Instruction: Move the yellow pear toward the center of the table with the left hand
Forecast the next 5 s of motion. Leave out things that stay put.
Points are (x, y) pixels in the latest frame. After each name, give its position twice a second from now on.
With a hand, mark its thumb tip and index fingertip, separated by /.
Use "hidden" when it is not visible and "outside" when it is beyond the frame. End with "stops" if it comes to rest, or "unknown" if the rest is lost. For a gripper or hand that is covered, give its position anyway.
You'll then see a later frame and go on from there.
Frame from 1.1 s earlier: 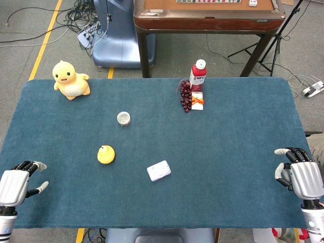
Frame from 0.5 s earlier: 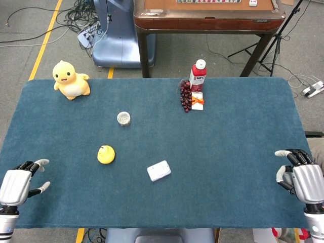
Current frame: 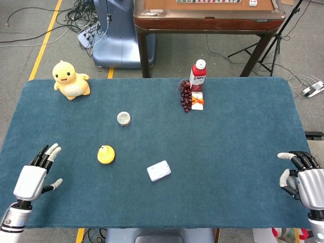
yellow pear: (106, 154) (106, 154) (106, 154) (106, 154) (109, 152) (114, 148) (115, 145) (115, 145) (118, 143) (123, 140) (123, 140)
left robot hand: (61, 180)/(60, 148) (78, 175)/(80, 144) (88, 169)/(91, 139) (94, 163)/(98, 133) (102, 158)/(105, 128) (110, 157)/(116, 128) (114, 154)/(120, 126) (103, 150)/(108, 121) (111, 148)/(115, 118) (121, 148)/(126, 118) (107, 143)/(112, 114)

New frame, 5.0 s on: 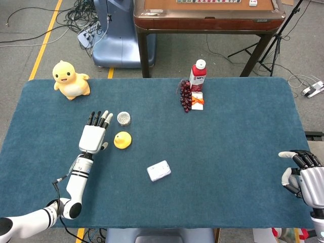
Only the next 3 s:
yellow pear: (123, 140) (125, 140) (133, 140) (139, 139) stops
left robot hand: (107, 143)/(112, 114) (116, 138)/(120, 109) (125, 140)/(130, 112) (134, 145)/(141, 117) (136, 154)/(145, 126) (103, 168)/(114, 138) (64, 184)/(69, 150)

